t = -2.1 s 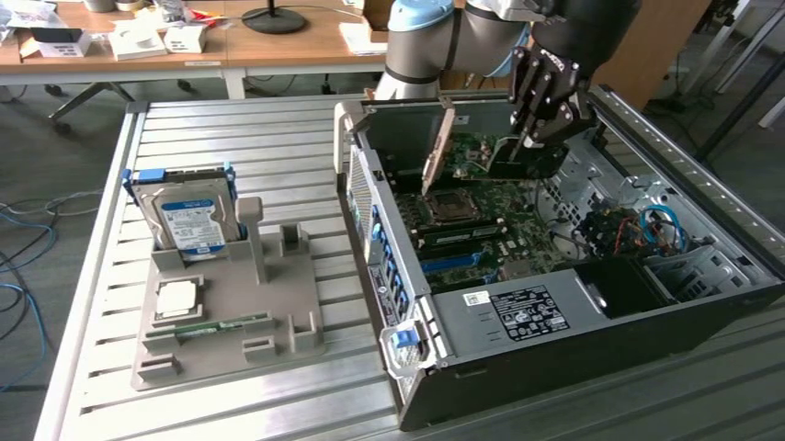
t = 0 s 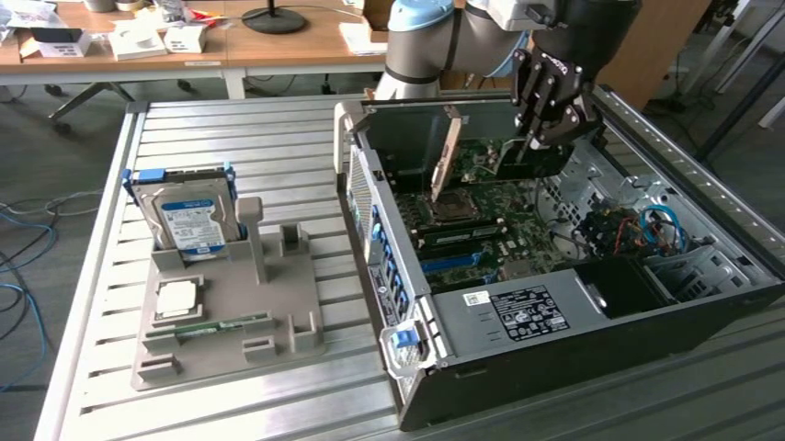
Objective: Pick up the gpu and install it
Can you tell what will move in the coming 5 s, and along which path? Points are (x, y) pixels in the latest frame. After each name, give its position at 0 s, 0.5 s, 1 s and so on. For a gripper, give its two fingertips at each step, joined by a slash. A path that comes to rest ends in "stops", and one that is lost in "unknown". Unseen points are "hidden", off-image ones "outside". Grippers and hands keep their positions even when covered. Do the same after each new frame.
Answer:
green graphics card: (505, 158) (505, 160) (504, 163) (503, 165) (503, 168) (503, 168) (501, 172) (499, 176) (497, 180) (495, 184) (493, 188)
gripper: (519, 149)/(525, 159) (518, 151)/(525, 161) (518, 154)/(524, 163) (516, 157)/(523, 167) (515, 160)/(521, 169) (515, 160)/(521, 170) (514, 164)/(520, 173) (512, 167)/(518, 177) (511, 171)/(517, 180) (508, 176)/(514, 185) (506, 181)/(512, 191)

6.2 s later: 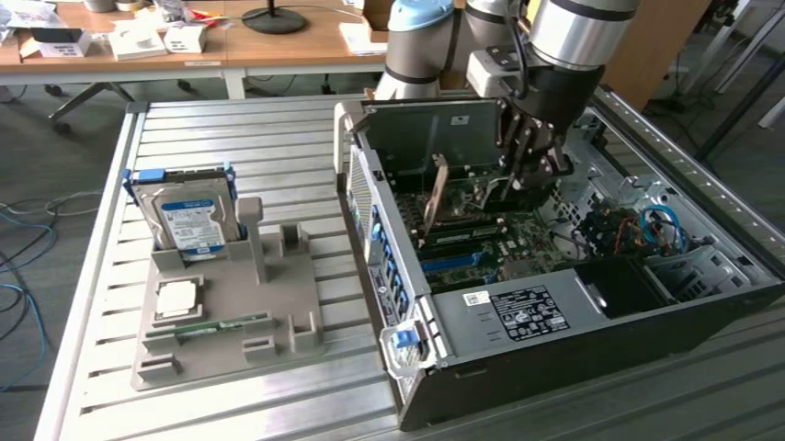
green graphics card: (488, 197) (487, 201) (485, 205) (484, 208) (482, 212) (481, 214) (479, 217) (477, 219) (476, 222) stops
gripper: (504, 186)/(509, 196) (502, 191)/(507, 200) (500, 195)/(505, 205) (498, 199)/(503, 208) (497, 202)/(502, 211) (495, 205)/(501, 214) (494, 208)/(499, 217) (493, 210)/(498, 220) (492, 213)/(497, 222) stops

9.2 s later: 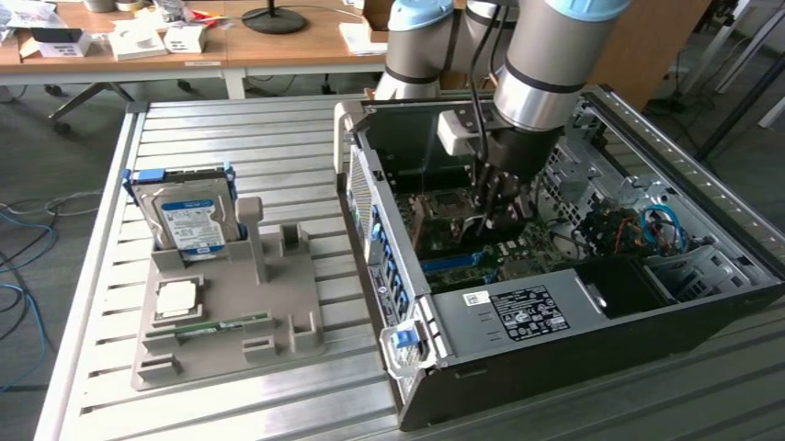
gripper: (480, 222)/(485, 232) (480, 223)/(485, 233) (480, 224)/(485, 233) (480, 224)/(484, 234) (477, 225)/(481, 235) (476, 226)/(481, 236) (475, 229)/(479, 238) (474, 231)/(478, 241) stops

